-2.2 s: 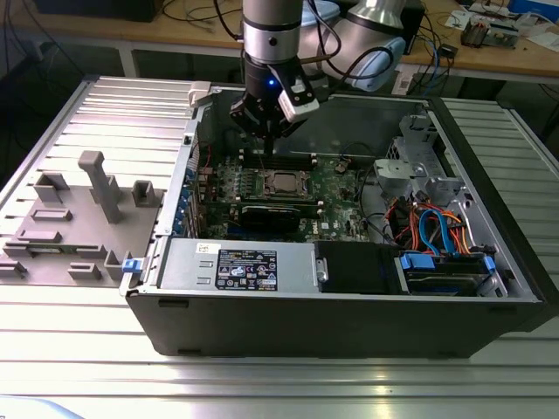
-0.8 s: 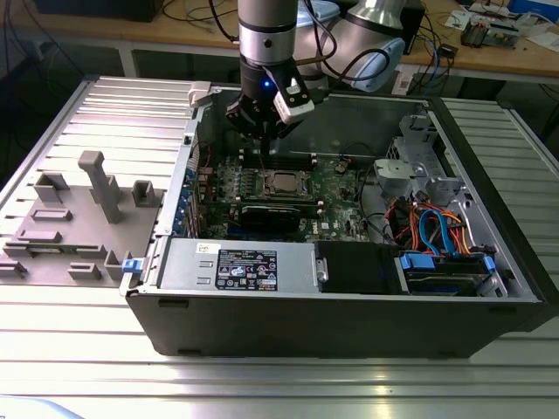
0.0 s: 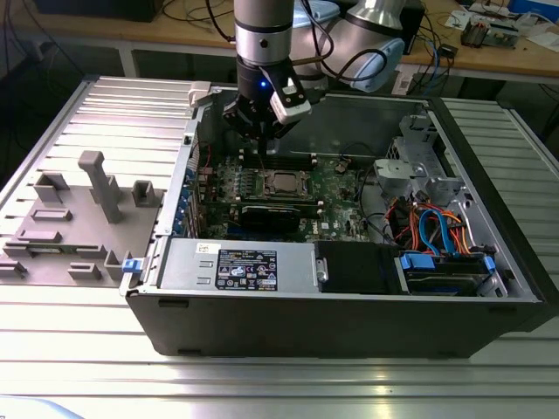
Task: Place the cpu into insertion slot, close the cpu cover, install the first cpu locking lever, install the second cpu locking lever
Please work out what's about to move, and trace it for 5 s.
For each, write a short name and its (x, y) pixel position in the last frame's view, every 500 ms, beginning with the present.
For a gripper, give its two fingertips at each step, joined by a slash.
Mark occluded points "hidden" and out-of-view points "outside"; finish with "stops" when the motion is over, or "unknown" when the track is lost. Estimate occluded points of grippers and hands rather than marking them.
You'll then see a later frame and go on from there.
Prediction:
metal cpu locking lever: (261, 161) (261, 161) (261, 161) (261, 161) (261, 161) (262, 161) (263, 160) (263, 160) (264, 160) (264, 160) (273, 161)
black robot gripper: (260, 155)/(265, 155) (254, 155)/(258, 155) (247, 156)/(252, 156) (247, 155)/(252, 155) (248, 154)/(252, 154) (250, 154)/(254, 154) (252, 153)/(257, 153) (254, 152)/(259, 152) (256, 152)/(260, 152) (258, 152)/(262, 152) (262, 152)/(267, 152)

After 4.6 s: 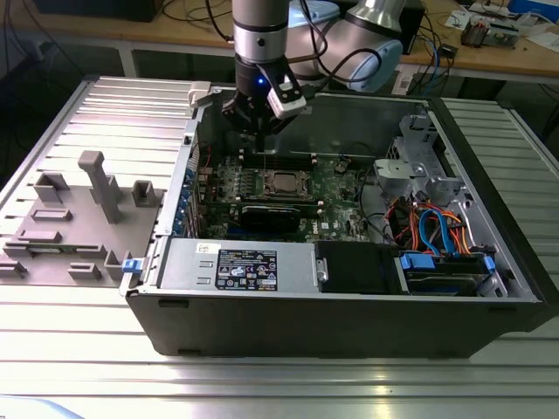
metal cpu locking lever: (265, 160) (275, 161) (281, 162) stops
black robot gripper: (259, 152)/(263, 152) (263, 152)/(268, 152) (267, 153)/(271, 153) (268, 153)/(273, 153) (269, 154)/(274, 154) stops

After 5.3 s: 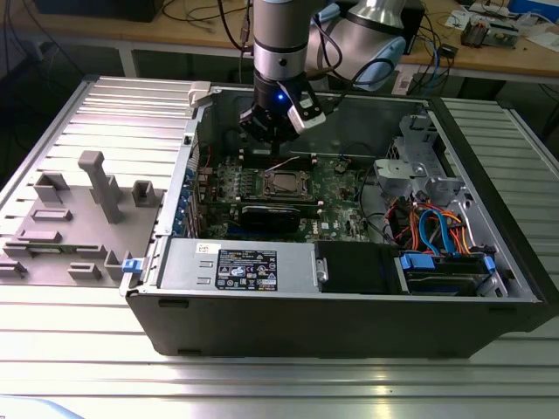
black robot gripper: (273, 157)/(278, 157) (273, 157)/(278, 157) (274, 157)/(279, 157) (276, 158)/(280, 158) (279, 159)/(283, 159) (281, 159)/(285, 159) (283, 160)/(287, 160) (284, 160)/(289, 160) (286, 161)/(291, 161) stops

